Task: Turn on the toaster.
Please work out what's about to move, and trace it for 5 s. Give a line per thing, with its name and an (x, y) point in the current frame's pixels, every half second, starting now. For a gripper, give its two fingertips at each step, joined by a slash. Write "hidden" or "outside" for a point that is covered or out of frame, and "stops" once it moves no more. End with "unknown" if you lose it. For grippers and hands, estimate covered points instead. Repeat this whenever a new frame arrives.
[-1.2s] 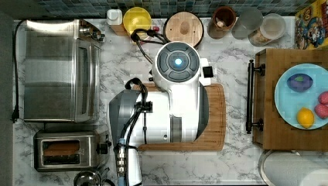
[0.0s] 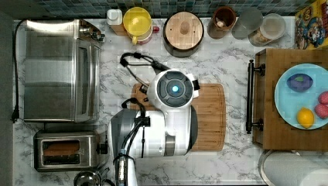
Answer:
gripper: (160, 97)/(156, 95) (139, 119)/(134, 117) (120, 136)/(115, 136) (118, 147)/(114, 147) (114, 154)/(110, 155) (108, 147)/(103, 148) (110, 148)/(105, 148) (112, 146)/(108, 147) (113, 146)/(109, 146) (113, 143)/(109, 143) (113, 143)/(109, 143)

